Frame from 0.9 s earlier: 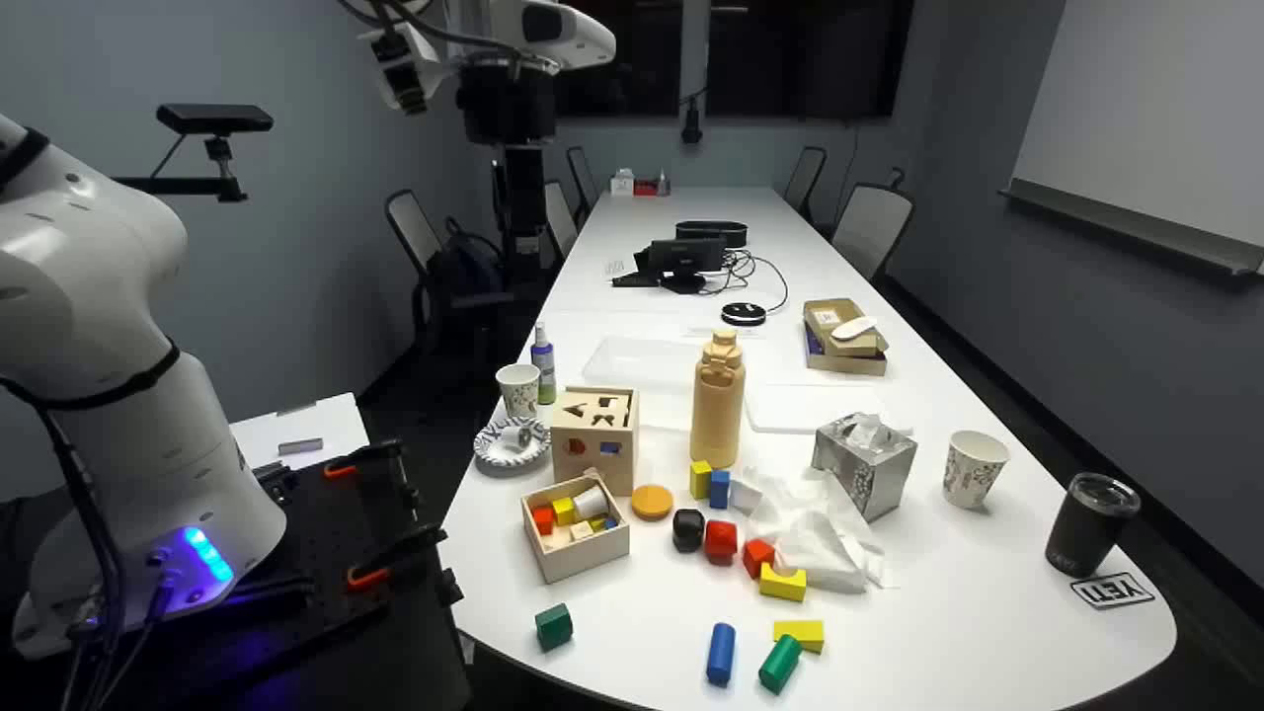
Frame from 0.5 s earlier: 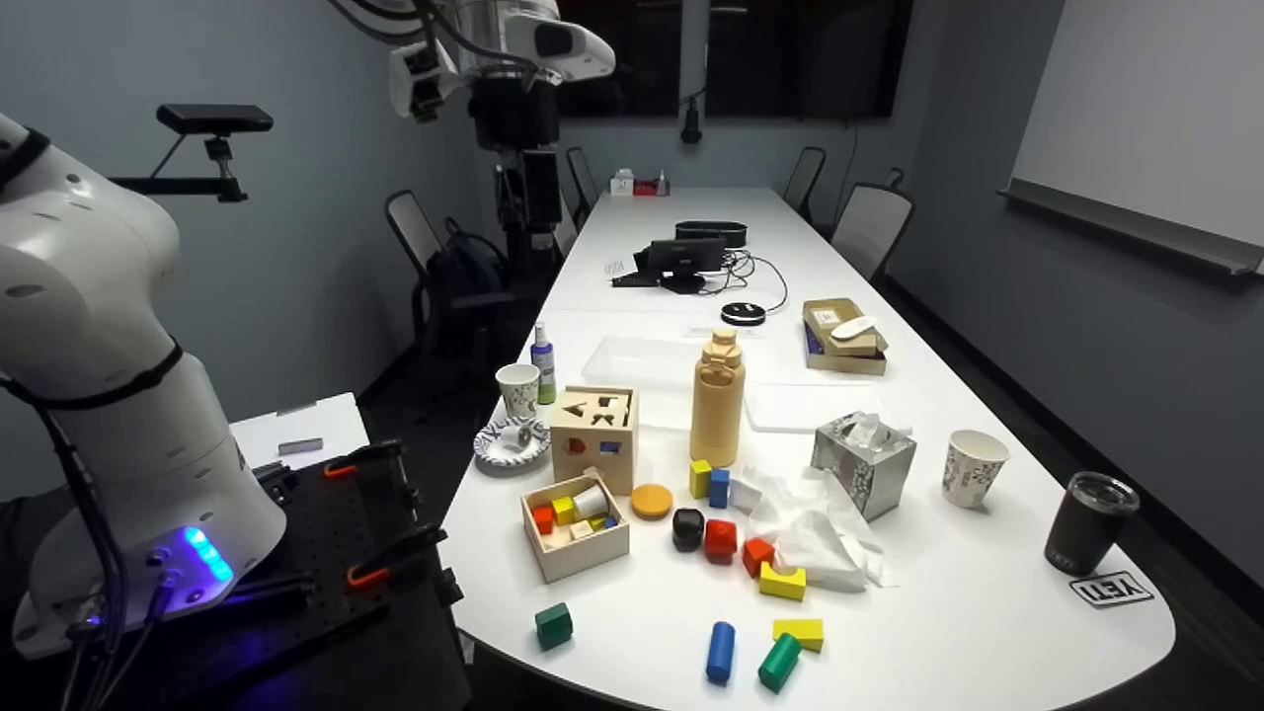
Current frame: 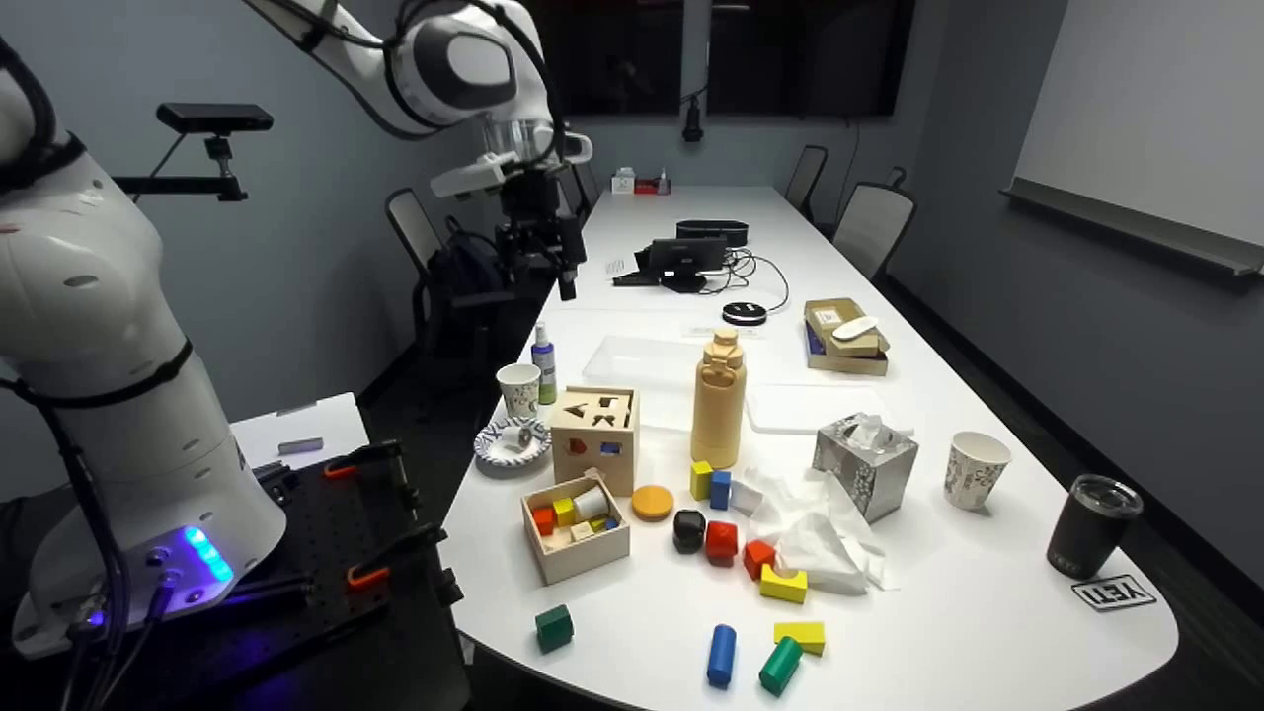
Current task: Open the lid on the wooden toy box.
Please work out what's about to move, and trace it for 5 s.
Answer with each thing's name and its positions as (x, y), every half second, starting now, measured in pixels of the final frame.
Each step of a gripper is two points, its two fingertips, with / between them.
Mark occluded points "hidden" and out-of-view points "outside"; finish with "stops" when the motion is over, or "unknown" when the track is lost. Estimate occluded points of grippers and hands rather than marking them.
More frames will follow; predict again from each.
gripper: (570, 299)/(528, 298) (572, 365)/(521, 363) (562, 403)/(509, 401) (578, 403)/(528, 401) (575, 420)/(526, 416) (575, 415)/(526, 412) (576, 404)/(528, 402) stops

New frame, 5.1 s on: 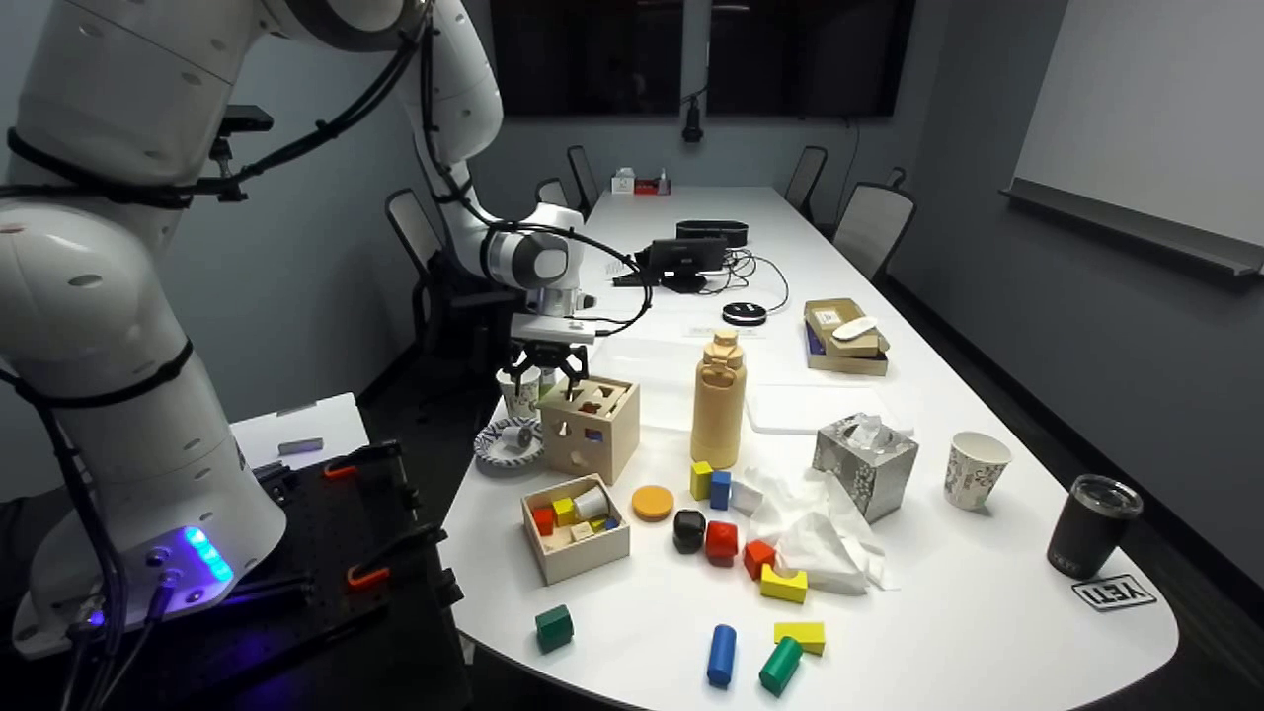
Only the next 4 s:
wooden shape-sorter box: (591, 431) (578, 429) (561, 431) (549, 431) (537, 431) stops
wooden lid with shape cutouts: (587, 397) (568, 397) (549, 399) (531, 399) (517, 399) stops
blue patterned paper plate: (510, 444) (499, 440) (488, 438) (480, 435) (471, 433) (462, 484) (521, 631) (541, 675) (541, 675)
gripper: (568, 397)/(522, 394) (554, 398)/(508, 393) (535, 399)/(489, 389) (517, 397)/(472, 384) (503, 398)/(459, 382) (488, 395)/(445, 376) (478, 391)/(435, 369) (488, 372)/(445, 353) (530, 355)/(483, 349)

